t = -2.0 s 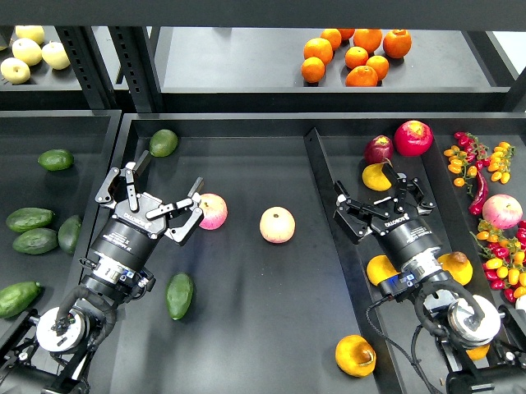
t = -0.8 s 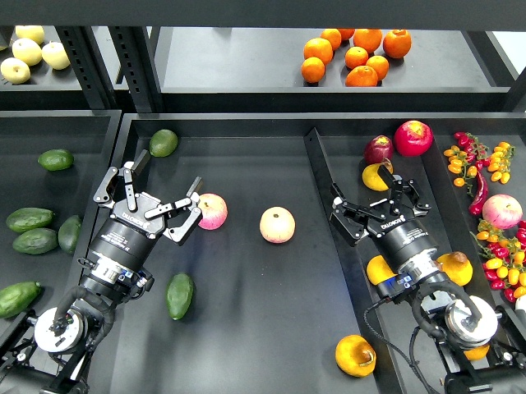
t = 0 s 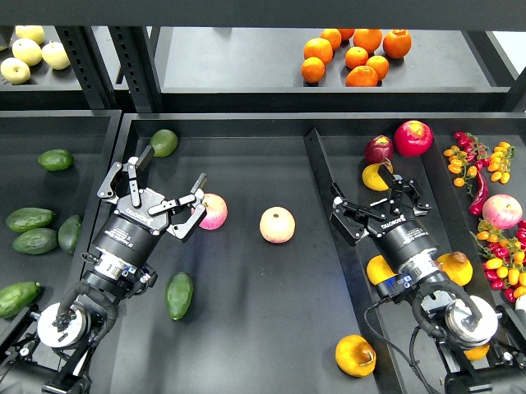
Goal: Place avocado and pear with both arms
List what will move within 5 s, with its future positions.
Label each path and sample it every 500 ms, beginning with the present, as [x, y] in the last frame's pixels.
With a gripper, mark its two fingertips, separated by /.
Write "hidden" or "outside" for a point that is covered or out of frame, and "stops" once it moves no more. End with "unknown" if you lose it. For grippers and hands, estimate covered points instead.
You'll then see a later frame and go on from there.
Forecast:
robot's left gripper: [165, 152]/[212, 179] [171, 157]/[217, 185] [198, 157]/[226, 205] [203, 165]/[195, 215] [211, 204]/[177, 235] [198, 250]/[155, 264] [174, 244]/[131, 249] [177, 260]/[135, 265] [183, 271]/[140, 276] [186, 271]/[144, 275] [189, 280]/[147, 283]
robot's right gripper: [381, 178]/[338, 192] [384, 177]/[341, 191] [387, 177]/[344, 191] [397, 172]/[353, 184] [408, 149]/[364, 159] [409, 148]/[365, 158] stops

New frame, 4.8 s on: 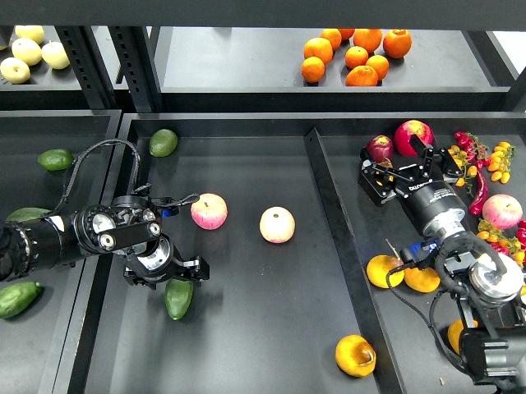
green avocado: [179, 295] [179, 295] [179, 296] [186, 263] [170, 237] [107, 216] [49, 233] [35, 254] [30, 273] [28, 279] [38, 277]
robot's left gripper: [189, 278]/[147, 281] [190, 285]/[148, 289] [184, 295]/[160, 297] [181, 278]/[178, 279] [174, 235]/[170, 237] [87, 210]/[82, 213] [30, 225]/[26, 228] [25, 260]/[21, 265] [22, 279]/[17, 285] [24, 275]/[7, 292] [30, 269]/[7, 293]
robot's right gripper: [413, 150]/[368, 159] [413, 151]/[368, 160] [414, 152]/[369, 162] [414, 157]/[370, 166] [414, 158]/[369, 167] [414, 157]/[370, 166] [412, 156]/[368, 166] [411, 160]/[367, 170] stops

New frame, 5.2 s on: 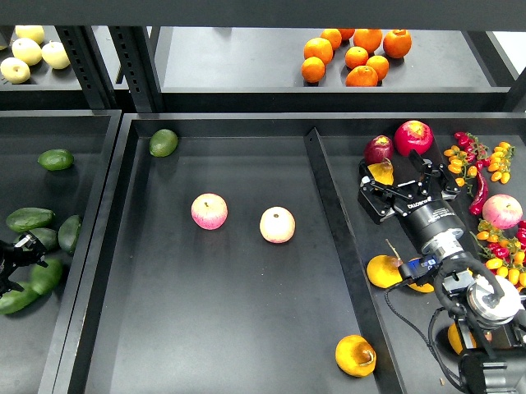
green avocado: [45, 275] [58, 275] stops
robot's left gripper: [32, 266]/[6, 292] [35, 227]/[4, 261] [77, 145]/[74, 189] [151, 155]/[173, 194] [164, 180]/[198, 211] [152, 208]/[188, 236] [156, 214]/[191, 242] stops
robot's right gripper: [411, 164]/[367, 174] [410, 164]/[366, 175] [409, 164]/[365, 175] [405, 164]/[361, 177] [355, 176]/[317, 203] [394, 194]/[369, 239] [421, 229]/[427, 276] [395, 256]/[416, 297] [366, 295]/[396, 329] [365, 315]/[397, 347] [357, 327]/[386, 355]

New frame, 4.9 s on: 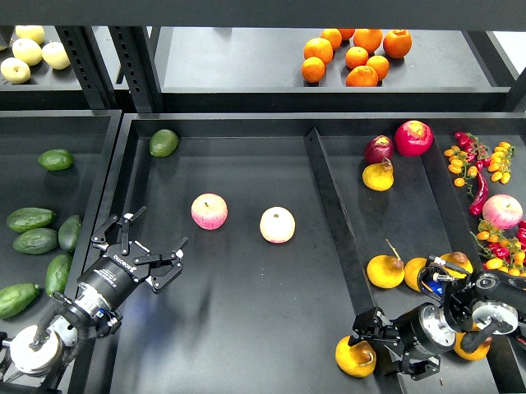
yellow pear: [356, 355] [357, 347] [361, 315] [409, 308] [436, 332] [436, 342] stops
robot's right gripper: [357, 324]/[387, 354] [365, 335]/[378, 349] [356, 323]/[361, 330] [418, 270]/[423, 279] [458, 314]/[464, 324] [449, 325]/[456, 338] [448, 316]/[463, 345] [463, 268]/[482, 312] [468, 189]/[470, 234] [414, 161]/[394, 203] [352, 166]/[317, 195]

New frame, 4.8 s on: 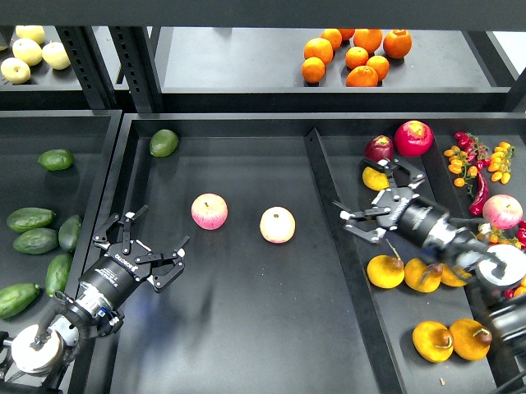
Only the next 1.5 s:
robot's left gripper: [157, 215]/[193, 244] [156, 215]/[192, 243] [152, 212]/[189, 240] [154, 193]/[193, 224]
robot's right gripper: [372, 165]/[342, 201] [367, 178]/[329, 201] [368, 207]/[328, 230] [366, 190]/[325, 213]

